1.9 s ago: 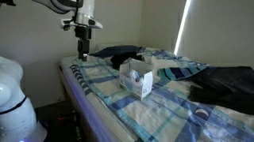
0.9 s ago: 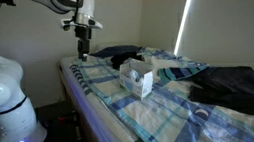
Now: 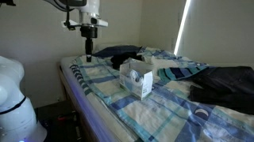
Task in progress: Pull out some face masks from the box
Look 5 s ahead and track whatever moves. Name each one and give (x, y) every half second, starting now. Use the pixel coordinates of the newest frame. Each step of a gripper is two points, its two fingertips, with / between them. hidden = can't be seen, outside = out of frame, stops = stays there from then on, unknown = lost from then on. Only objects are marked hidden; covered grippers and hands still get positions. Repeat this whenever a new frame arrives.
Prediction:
gripper: (90, 62)/(90, 58) (99, 64)/(104, 59) (103, 65)/(109, 60) (106, 63)/(115, 58) (122, 63)/(133, 58) (130, 67)/(144, 63) (129, 58)/(143, 53) (118, 60)/(132, 56) (117, 70)/(133, 68) (121, 76)/(133, 75) (124, 72)/(138, 70)

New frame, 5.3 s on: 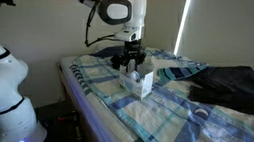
bunch of blue face masks: (134, 80) (134, 80) (134, 80) (134, 80) (134, 80) (134, 80) (134, 80) (134, 80) (134, 79) (135, 76) (136, 71)
gripper: (127, 72)/(136, 71) (128, 72)/(136, 71) (132, 72)/(134, 72) (133, 72)/(133, 72) (130, 72)/(135, 71) (132, 71)/(132, 71) (131, 72)/(134, 71) (132, 71)/(132, 71) (132, 71)/(132, 71) (133, 67)/(133, 67) (133, 61)/(134, 61)

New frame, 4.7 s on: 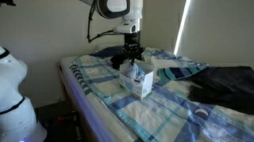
bunch of blue face masks: (135, 75) (136, 69) (139, 61) (146, 51) (156, 43) (163, 49) (170, 65) (176, 81) (174, 95) (169, 108) (166, 119)
gripper: (133, 65)/(133, 65) (134, 58)/(134, 58) (137, 48)/(137, 48) (146, 35)/(146, 34) (155, 25)/(156, 25) (165, 22)/(165, 22) (181, 37)/(181, 36) (184, 61)/(185, 61) (169, 87)/(170, 87) (169, 101)/(169, 101) (173, 113)/(173, 113)

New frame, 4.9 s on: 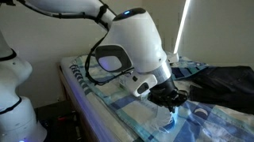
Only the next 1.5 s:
bunch of blue face masks: (166, 118) (170, 124) stops
gripper: (173, 111)/(173, 111) (168, 117)/(175, 117) (167, 96)/(188, 93) (152, 69)/(173, 60)

